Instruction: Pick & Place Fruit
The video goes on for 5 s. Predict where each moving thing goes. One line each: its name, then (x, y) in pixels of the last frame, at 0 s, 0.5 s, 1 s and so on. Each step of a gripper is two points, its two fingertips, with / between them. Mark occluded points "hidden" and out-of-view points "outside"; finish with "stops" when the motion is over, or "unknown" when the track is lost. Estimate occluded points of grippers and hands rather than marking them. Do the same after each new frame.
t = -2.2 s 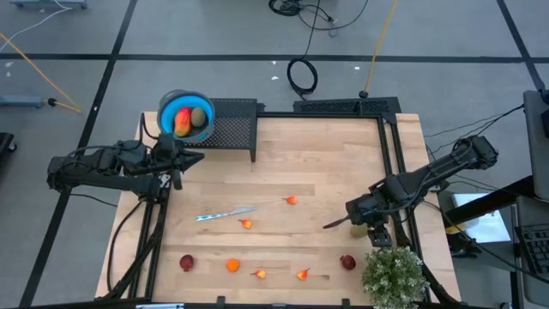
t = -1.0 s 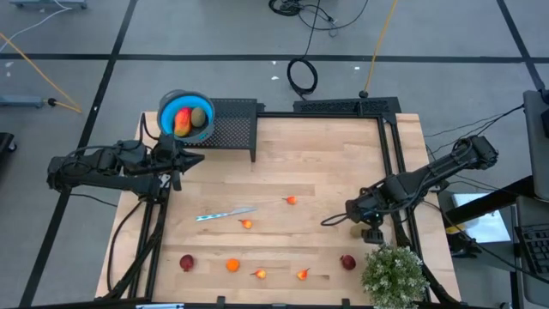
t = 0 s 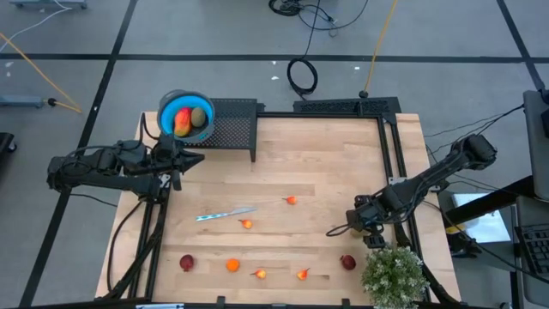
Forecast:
brown kiwi: (359, 230) (359, 230) (357, 230) (348, 228) (331, 214) (313, 191) (299, 169) (306, 147) (319, 134) (312, 148) (312, 151)
robot's right gripper: (364, 242)/(359, 221) (366, 239)/(361, 220) (364, 237)/(360, 223) (353, 239)/(351, 229) (328, 228)/(327, 218) (305, 206)/(304, 196) (295, 176)/(295, 168) (303, 150)/(299, 148) (321, 132)/(311, 134) (309, 155)/(302, 151) (309, 162)/(304, 150)

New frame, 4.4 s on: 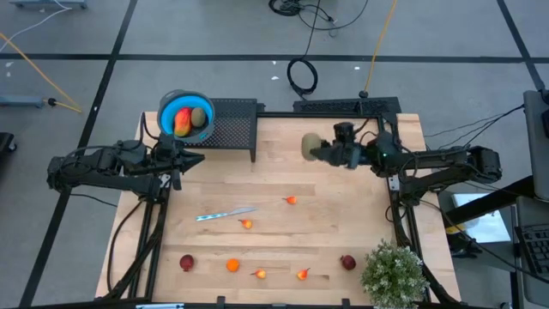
brown kiwi: (311, 147) (312, 151) (313, 155) (312, 145) (311, 132) (321, 123) (324, 122) (304, 149) (301, 163) (304, 161) (305, 160)
robot's left gripper: (206, 157)/(206, 158) (206, 157)/(206, 158) (206, 157)/(206, 158) (206, 157)/(206, 158) (206, 157)/(206, 158) (206, 157)/(206, 158) (207, 157)/(208, 158) (223, 155)/(223, 156) (241, 158)/(241, 160) (258, 162)/(258, 163) (278, 162)/(279, 163)
robot's right gripper: (310, 150)/(303, 148) (309, 162)/(304, 150) (309, 162)/(305, 149) (296, 164)/(296, 152) (305, 137)/(312, 127) (329, 117)/(340, 111) (318, 124)/(327, 116) (298, 157)/(301, 148) (298, 172)/(296, 165) (302, 168)/(298, 161) (302, 168)/(298, 160)

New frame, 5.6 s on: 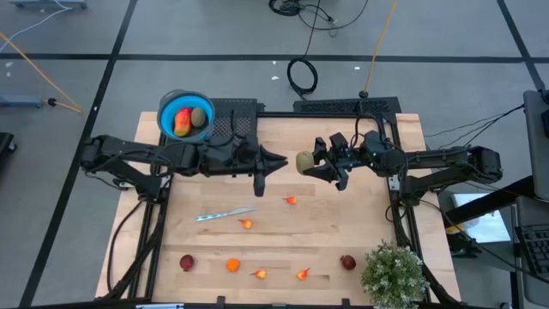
brown kiwi: (305, 162) (305, 162) (304, 160) (302, 158) (297, 157) (293, 157) (291, 156) (290, 154) (284, 146) stops
robot's left gripper: (287, 158)/(288, 162) (295, 155)/(299, 171) (298, 149)/(303, 167) (297, 146)/(303, 164) (297, 143)/(303, 161) (297, 145)/(302, 162) (298, 150)/(301, 159) (298, 146)/(300, 155) (292, 135)/(294, 144) (288, 137)/(290, 146) (289, 139)/(291, 148)
robot's right gripper: (303, 170)/(298, 162) (302, 170)/(298, 161) (302, 170)/(298, 161) (299, 165)/(297, 155) (296, 165)/(294, 155) (288, 167)/(286, 157) (288, 167)/(286, 156) (286, 171)/(285, 161) (291, 173)/(291, 164) (310, 160)/(310, 160) (334, 158)/(334, 158)

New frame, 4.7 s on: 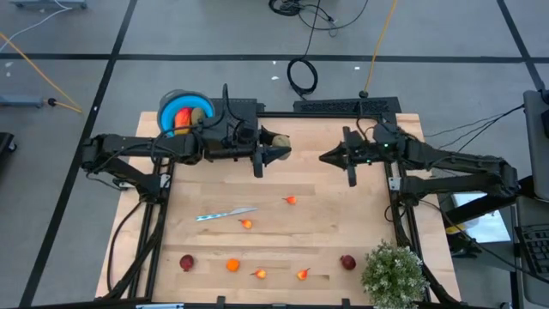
brown kiwi: (281, 147) (281, 148) (281, 148) (272, 164) (252, 183) (251, 174) (265, 154) (279, 155) (274, 145) (245, 128) (217, 120)
robot's left gripper: (289, 139)/(291, 148) (289, 139)/(291, 148) (289, 139)/(291, 148) (286, 160)/(279, 172) (256, 182)/(242, 194) (258, 177)/(244, 190) (273, 142)/(262, 149) (290, 147)/(287, 152) (286, 137)/(286, 142) (250, 118)/(255, 123) (210, 103)/(220, 106)
robot's right gripper: (320, 158)/(320, 158) (341, 156)/(341, 156) (347, 159)/(347, 159) (346, 163)/(346, 163) (343, 165)/(343, 165) (343, 166)/(343, 166) (343, 166)/(343, 166) (343, 166)/(343, 166) (349, 163)/(349, 163) stops

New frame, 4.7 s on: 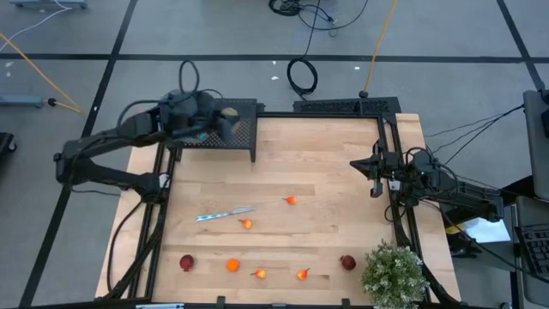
brown kiwi: (229, 120) (209, 121) (195, 123) (194, 126) (193, 127) (193, 127) (193, 128) hidden (193, 128) stops
robot's left gripper: (232, 111)/(239, 116) (203, 101)/(212, 103) (191, 103)/(202, 106) (191, 110)/(202, 113) (191, 112)/(202, 116) (190, 114)/(203, 118) (189, 112)/(203, 116) (211, 129)/(222, 136) (216, 165)/(226, 171) (204, 197)/(218, 203) (195, 216)/(211, 221)

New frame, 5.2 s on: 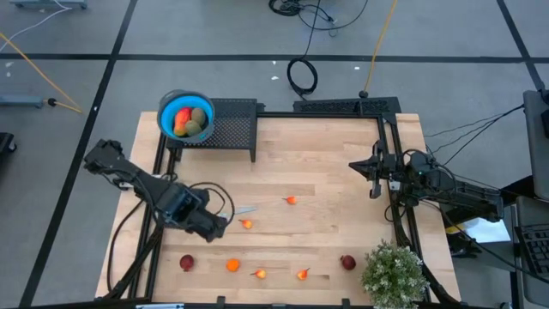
dark red pomegranate: (187, 263) (187, 263) (187, 263) (187, 263) (187, 263) (187, 263) (187, 263) (187, 263) (187, 263) hidden (254, 236)
robot's left gripper: (190, 227)/(207, 231) (174, 250)/(193, 250) (174, 253)/(192, 252) (178, 256)/(195, 255) (173, 262)/(191, 261) (175, 264)/(192, 263) (177, 263)/(193, 263) (176, 264)/(192, 264) (182, 262)/(193, 262) (228, 246)/(236, 249) (257, 235)/(262, 242)

